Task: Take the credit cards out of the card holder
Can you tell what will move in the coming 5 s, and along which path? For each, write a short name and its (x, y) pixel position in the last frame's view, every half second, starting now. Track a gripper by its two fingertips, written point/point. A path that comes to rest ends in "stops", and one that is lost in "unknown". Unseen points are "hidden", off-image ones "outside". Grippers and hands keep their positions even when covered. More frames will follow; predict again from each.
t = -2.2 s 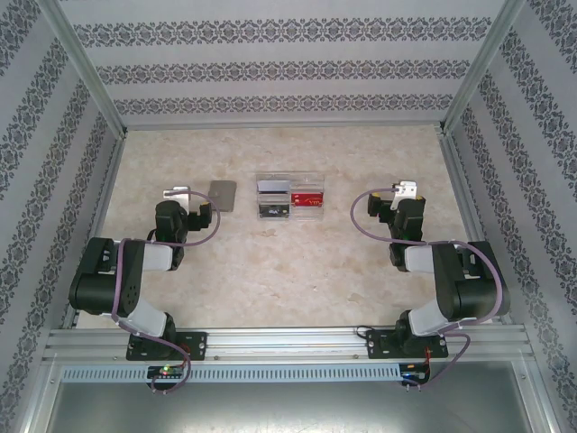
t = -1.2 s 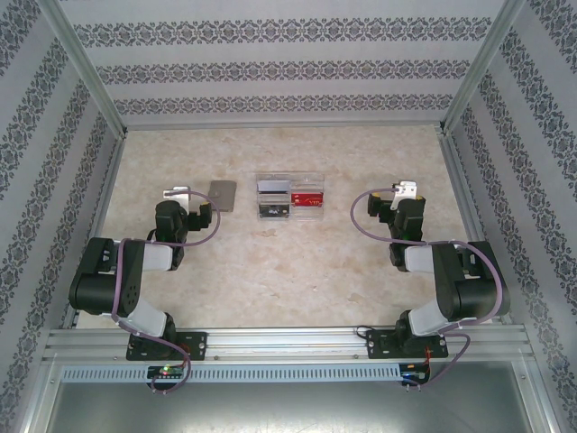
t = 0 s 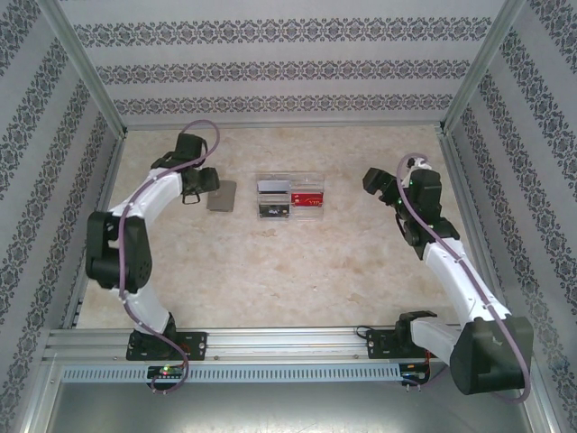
grey card holder wallet: (222, 196) (221, 196) (221, 196) (216, 204) (223, 227) (250, 259) (260, 269) (259, 270) (258, 273) (261, 272) (267, 269)
left gripper: (191, 171)/(204, 179) (204, 179)/(212, 184) (217, 187)/(221, 189) (214, 191)/(218, 194) (218, 213)/(222, 216) (244, 246)/(248, 249) (257, 257)/(263, 259) (257, 259)/(263, 261) (257, 261)/(262, 264) (259, 260)/(264, 263) (263, 258)/(268, 261)
right gripper: (392, 191)/(426, 180) (384, 196)/(417, 184) (376, 200)/(408, 187) (371, 202)/(402, 187) (359, 209)/(387, 191) (347, 226)/(369, 203) (338, 240)/(356, 215) (336, 244)/(352, 217) (336, 244)/(352, 217) (329, 246)/(343, 221) (318, 251)/(327, 228)

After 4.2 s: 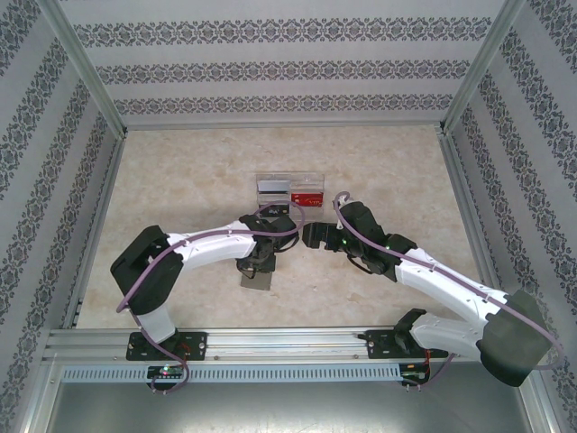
grey card holder wallet: (258, 273) (264, 270) (270, 267) (276, 264) (278, 265) (279, 264) (274, 261) (275, 261) (275, 261) (281, 253) (278, 252)
left gripper: (257, 262)/(262, 264) (261, 259)/(266, 262) (265, 257)/(269, 261) (269, 254)/(272, 259) (267, 254)/(270, 259) (265, 252)/(269, 258) (265, 248)/(269, 255) (264, 250)/(268, 255) (264, 250)/(268, 255) (256, 244)/(260, 252) (244, 246)/(248, 253)
right gripper: (336, 244)/(352, 217) (325, 248)/(337, 224) (313, 253)/(321, 231) (302, 257)/(306, 237) (302, 258)/(305, 237) (303, 259)/(305, 237) (304, 258)/(306, 239) (301, 261)/(304, 244) (290, 258)/(292, 248) (300, 250)/(302, 244) (307, 247)/(308, 242)

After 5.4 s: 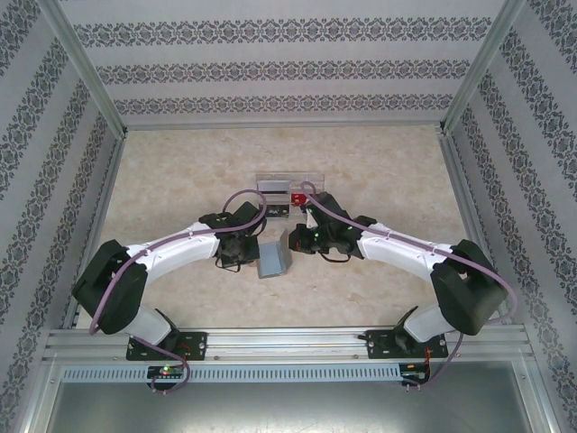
left gripper: (252, 255)/(254, 260) (246, 246)/(251, 253) (244, 239)/(250, 248) (253, 246)/(257, 253) (257, 253)/(260, 259) (258, 253)/(261, 259) (263, 253)/(265, 259) (263, 253)/(265, 259) (258, 255)/(261, 260) (262, 255)/(265, 260) (271, 252)/(274, 258)
right gripper: (293, 246)/(295, 241) (302, 251)/(303, 246) (308, 255)/(309, 250) stops

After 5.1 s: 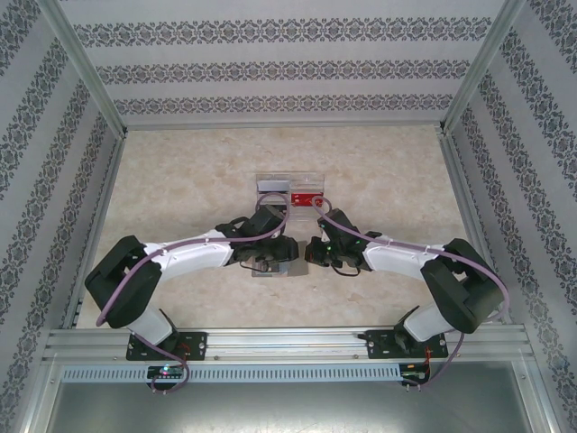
black VIP card: (270, 259) (273, 257) (275, 256) (276, 256) (277, 256) stops
left gripper: (273, 252)/(276, 257) (264, 252)/(266, 257) (256, 252)/(259, 257) (259, 253)/(261, 259) stops
right gripper: (307, 255)/(308, 250) (308, 254)/(310, 246) (308, 254)/(309, 244) (299, 254)/(301, 245) (291, 255)/(293, 247) (290, 253)/(292, 246) (288, 256)/(289, 250) (287, 256)/(288, 250) (292, 256)/(294, 251) stops

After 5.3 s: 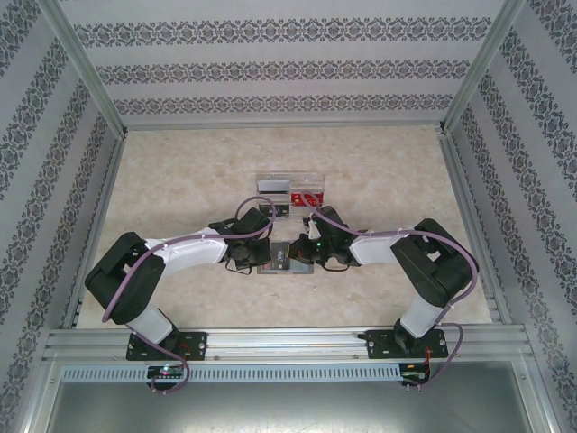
black VIP card: (280, 256) (298, 254) (301, 226) (301, 215) (292, 221) (281, 222) (273, 221) (273, 220) (275, 219) (275, 215) (275, 210)
left gripper: (261, 255)/(263, 261) (261, 255)/(263, 261) (252, 240)/(255, 248) (234, 230)/(239, 239) (218, 231)/(224, 240) (194, 211)/(201, 226) (187, 200)/(186, 227) (185, 197)/(181, 231) (183, 194)/(177, 234) stops
right gripper: (290, 256)/(291, 252) (307, 253)/(308, 250) (309, 226)/(309, 222) (308, 212)/(308, 209) (295, 216)/(296, 212) (283, 216)/(284, 213) (273, 216)/(274, 212) (272, 215)/(273, 211) (274, 214)/(275, 210) (274, 209)/(275, 206) (275, 205)/(276, 201)

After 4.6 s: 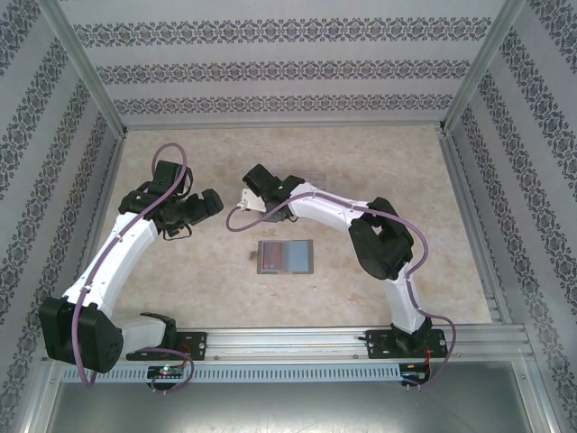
left gripper: (184, 192)/(177, 234) (186, 191)/(179, 234) (187, 191)/(180, 234) (187, 191)/(180, 233) (187, 190)/(180, 233) (193, 189)/(187, 231) (211, 193)/(206, 234) (240, 214)/(232, 250) (253, 225)/(249, 257) (259, 232)/(258, 260) (265, 237)/(265, 262)
right gripper: (274, 208)/(275, 205) (275, 204)/(276, 200) (273, 207)/(274, 203) (272, 203)/(273, 199) (273, 203)/(275, 197) (284, 202)/(289, 193) (307, 208)/(316, 195) (318, 240)/(323, 228) (311, 255)/(313, 245) (308, 258)/(310, 248) (307, 258)/(309, 249)

